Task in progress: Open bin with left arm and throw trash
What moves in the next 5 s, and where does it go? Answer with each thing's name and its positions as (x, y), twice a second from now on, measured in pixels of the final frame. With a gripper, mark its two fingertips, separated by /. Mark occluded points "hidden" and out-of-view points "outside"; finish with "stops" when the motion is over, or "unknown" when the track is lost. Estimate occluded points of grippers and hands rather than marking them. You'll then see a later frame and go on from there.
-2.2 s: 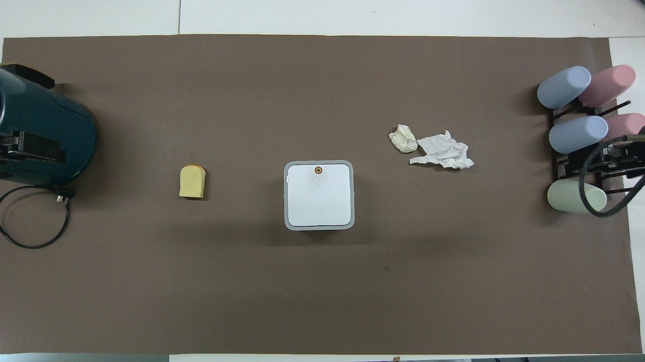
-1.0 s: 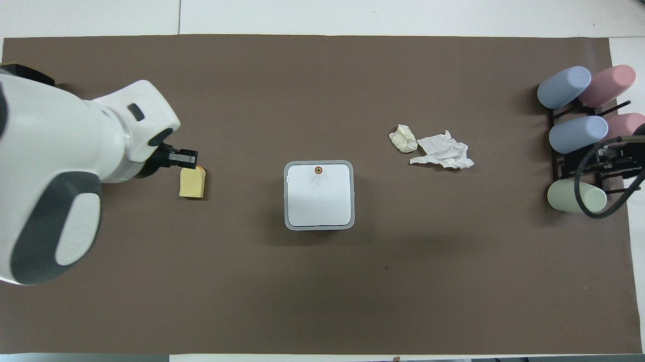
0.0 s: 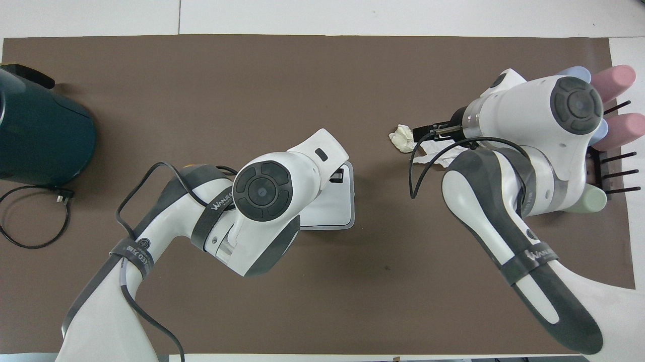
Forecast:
white bin lid: (319, 195) (319, 195) (319, 211) (319, 219) stops
small cream paper wad: (403, 139) (403, 139) (401, 138) (396, 139) (370, 143) (329, 177) (314, 202) (321, 197) (324, 189) (325, 182) (326, 180)
yellow bread piece: hidden (192, 182) hidden (192, 182) (192, 182) (192, 182) (192, 182) (192, 182) (196, 183) (191, 181) (205, 175)
robot's left gripper: (318, 168)/(317, 168) (313, 178)/(313, 178) (255, 201)/(255, 201) (183, 181)/(153, 179) (103, 157)/(51, 156) (88, 139)/(34, 139) (158, 135)/(115, 132) (187, 168)/(151, 165) (207, 178)/(178, 178) (198, 182)/(195, 182) (190, 165)/(187, 165)
robot's right gripper: (455, 130)/(418, 135) (437, 140)/(404, 146) (417, 136)/(397, 142) (402, 137)/(394, 139) (380, 132)/(379, 132) (331, 174)/(329, 174) (324, 202)/(323, 201) (331, 187)/(330, 187) (342, 186)/(320, 183) (402, 151)/(360, 157) (458, 140)/(423, 156)

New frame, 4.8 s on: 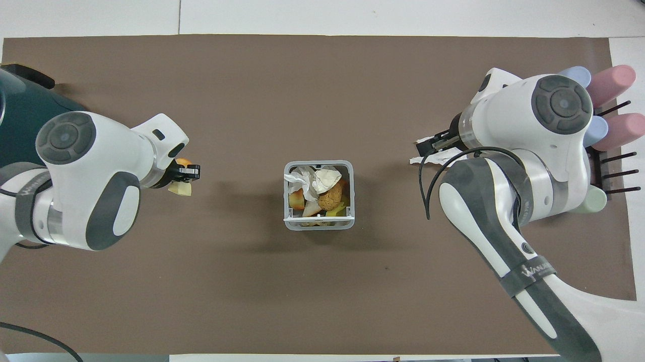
crumpled white tissue: (442, 151) (442, 151) (443, 150) (443, 149) (443, 149) (428, 139) (345, 160) (319, 177) (313, 182) (314, 188) (315, 189)
yellow bread piece: (180, 178) (242, 171) (308, 187) (319, 196) (319, 198) (319, 198) (319, 198) (319, 198) (316, 200) hidden hidden
robot's left gripper: (185, 176)/(182, 176) (243, 167)/(240, 168) (304, 179)/(301, 180) (316, 193)/(312, 193) (329, 191)/(294, 196) (300, 181)/(257, 190) (185, 160)/(139, 165) (91, 152)/(40, 153) (65, 158)/(9, 158) (54, 159)/outside (55, 165)/outside
robot's right gripper: (462, 131)/(425, 146) (456, 145)/(423, 160) (458, 147)/(427, 161) (459, 157)/(435, 165) (447, 158)/(447, 158) (437, 145)/(436, 145) (355, 171)/(354, 171) (323, 192)/(322, 191) (328, 204)/(308, 199) (340, 198)/(299, 188) (424, 146)/(377, 142)

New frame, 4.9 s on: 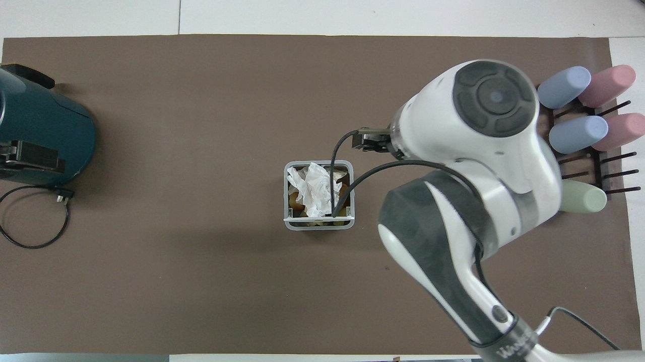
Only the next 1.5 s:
robot's right gripper: (412, 151)/(365, 146) (553, 146)/(496, 143) (612, 177)/(555, 176) (621, 169)/(564, 167)

